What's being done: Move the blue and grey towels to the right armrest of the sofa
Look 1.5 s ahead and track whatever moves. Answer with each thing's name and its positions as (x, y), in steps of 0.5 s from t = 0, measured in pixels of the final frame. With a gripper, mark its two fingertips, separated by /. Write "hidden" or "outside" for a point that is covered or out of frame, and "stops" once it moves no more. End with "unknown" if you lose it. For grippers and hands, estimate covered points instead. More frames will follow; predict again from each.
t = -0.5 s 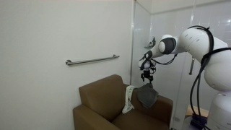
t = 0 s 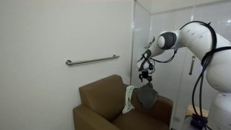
gripper: (143, 82)/(149, 84) (142, 86)/(150, 86) (146, 92)/(154, 90) (153, 89)/(162, 87)

